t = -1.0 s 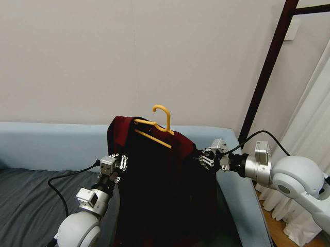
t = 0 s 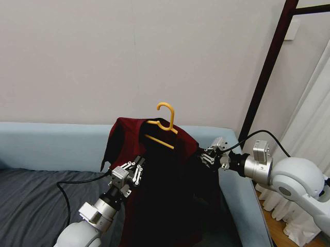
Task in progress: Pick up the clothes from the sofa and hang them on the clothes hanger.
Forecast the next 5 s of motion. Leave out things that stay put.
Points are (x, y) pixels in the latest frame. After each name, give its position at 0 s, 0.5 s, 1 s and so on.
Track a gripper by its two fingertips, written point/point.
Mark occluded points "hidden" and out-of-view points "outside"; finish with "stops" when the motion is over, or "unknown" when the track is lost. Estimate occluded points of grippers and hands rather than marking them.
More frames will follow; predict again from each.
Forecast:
dark red shirt: (161, 181) (169, 168) (177, 154) (199, 142) (244, 130) (280, 122) (281, 125) (279, 105) (279, 88) (277, 90) (284, 88)
yellow clothes hanger: (162, 131) (174, 115) (186, 100) (216, 84) (270, 68) (313, 56) (312, 63) (303, 48) (300, 32) (304, 30) (309, 24)
robot's left gripper: (145, 153)/(145, 153) (132, 148)/(137, 149) (117, 148)/(136, 154) (110, 155)/(132, 159) (108, 154)/(130, 158) (106, 153)/(128, 157) (111, 152)/(132, 157) (111, 156)/(131, 159) (109, 156)/(130, 160) stops
robot's right gripper: (191, 151)/(190, 151) (194, 144)/(194, 144) (203, 135)/(203, 136) (241, 106)/(240, 107) (298, 83)/(297, 83) outside outside (304, 68)/(302, 68) (303, 54)/(302, 54) stops

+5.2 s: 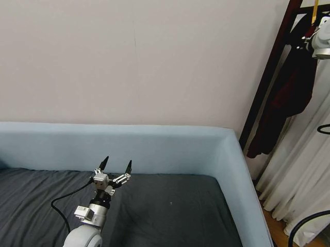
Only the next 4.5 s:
dark red shirt: (287, 87) (286, 95) (285, 99) (274, 104) (270, 107) (271, 105) stops
yellow clothes hanger: (311, 22) (316, 29) (313, 35) (304, 39) stops
robot's left gripper: (109, 158)/(129, 161) (108, 157)/(128, 160) (107, 157)/(128, 160) (109, 159)/(130, 162) (109, 160)/(130, 163) (101, 166)/(123, 167) (100, 176)/(123, 175) (81, 202)/(107, 195) (86, 198)/(111, 194) (85, 193)/(110, 190)
robot's right gripper: (306, 46)/(306, 46) (309, 52)/(308, 52) (302, 62)/(302, 62) (297, 61)/(284, 59) (300, 69)/(274, 66) (261, 39)/(237, 40) (217, 117)/(199, 122) (235, 161)/(214, 165) (255, 184)/(232, 184) (252, 185)/(229, 185)

